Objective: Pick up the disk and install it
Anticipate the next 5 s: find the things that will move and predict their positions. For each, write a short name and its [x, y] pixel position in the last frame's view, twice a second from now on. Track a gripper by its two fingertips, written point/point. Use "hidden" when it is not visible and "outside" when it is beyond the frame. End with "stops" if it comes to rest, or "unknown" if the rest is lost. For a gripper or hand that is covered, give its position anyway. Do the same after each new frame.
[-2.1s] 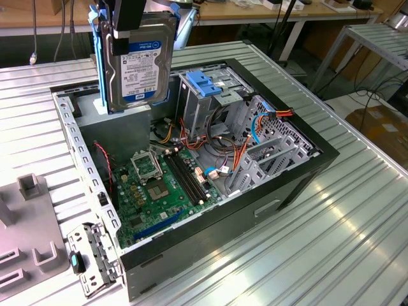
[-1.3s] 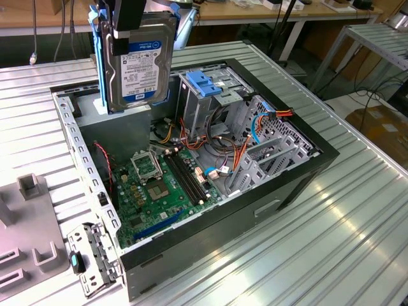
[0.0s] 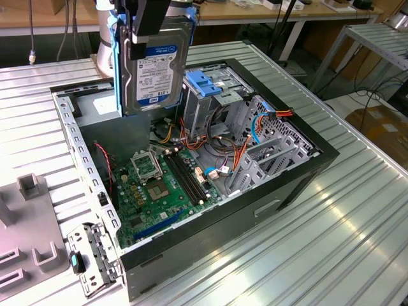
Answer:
hard disk in blue caddy: [153, 64] [157, 64] [160, 65] [162, 66] [165, 70] [170, 74] [178, 78] [186, 81] [194, 85] [201, 89] [211, 93]
gripper: [132, 47]/[140, 58] [135, 47]/[144, 58] [139, 47]/[147, 58] [141, 48]/[149, 59] [143, 51]/[151, 62] [147, 55]/[156, 67] [151, 61]/[160, 73] [155, 67]/[165, 79] [162, 71]/[172, 84] [181, 70]/[191, 82] [198, 68]/[208, 79]

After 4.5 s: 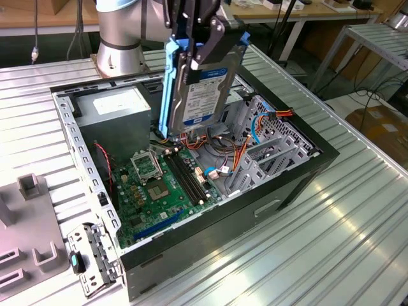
hard disk in blue caddy: [201, 89] [211, 93] [220, 98] [230, 102] [241, 104] [254, 106] [267, 108] [280, 110] [285, 111] [287, 113] [287, 114]
gripper: [181, 70]/[191, 82] [198, 68]/[208, 79] [204, 71]/[215, 83] [213, 80]/[225, 93] [228, 90]/[240, 103] [245, 91]/[257, 103] [256, 90]/[268, 102] [271, 92]/[284, 103] [277, 94]/[289, 105] [279, 94]/[291, 105] [280, 95]/[292, 106]

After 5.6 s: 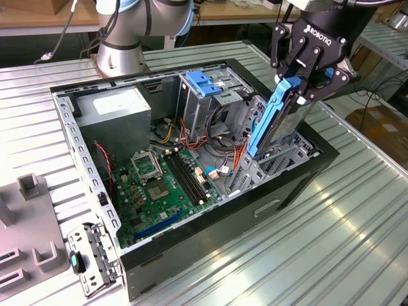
hard disk in blue caddy: [286, 117] [286, 118] [286, 120] [286, 122] [284, 124] [283, 125] [281, 128] [280, 130] [279, 132] [277, 135] [276, 137]
gripper: [279, 98]/[291, 109] [280, 100]/[291, 111] [280, 101]/[291, 112] [279, 103]/[291, 114] [279, 106]/[290, 117] [278, 108]/[289, 119] [276, 110]/[288, 121] [275, 113]/[286, 124] [275, 115]/[286, 126] [274, 117]/[284, 128] [273, 120]/[283, 131]

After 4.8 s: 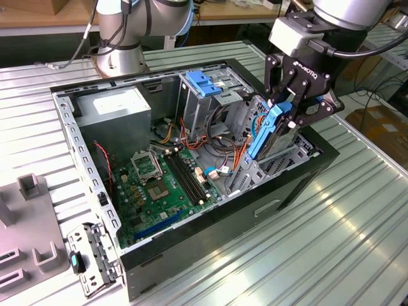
hard disk in blue caddy: [277, 136] [276, 139] [274, 141] [273, 143] [272, 145] [271, 147] [270, 150] [267, 155] [263, 163] [260, 168] [260, 168]
gripper: [273, 119]/[284, 130] [272, 122]/[283, 133] [271, 125]/[281, 136] [270, 128]/[280, 139] [269, 130]/[279, 141] [268, 133]/[278, 144] [266, 136]/[276, 147] stops

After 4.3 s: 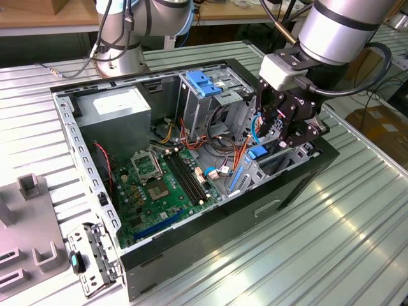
gripper: [265, 136]/[276, 149] [265, 136]/[277, 149] [265, 136]/[277, 149] [268, 139]/[274, 146] [271, 143]/[271, 143] [271, 143]/[271, 143] [270, 143]/[271, 143] [271, 143]/[271, 143] [277, 140]/[277, 140] [282, 138]/[282, 138] [283, 138]/[283, 138]

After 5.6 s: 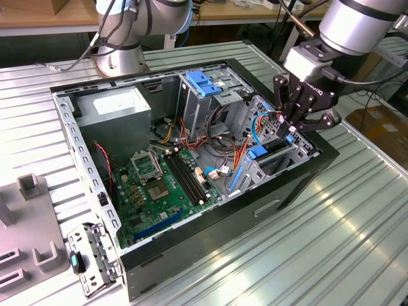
gripper: [284, 136]/[284, 136] [286, 131]/[286, 131] [288, 130]/[289, 130] [291, 129]/[291, 129] [294, 127]/[295, 128] [297, 126]/[297, 126] [296, 123]/[301, 126] [296, 121]/[303, 125] [296, 119]/[306, 125] stops

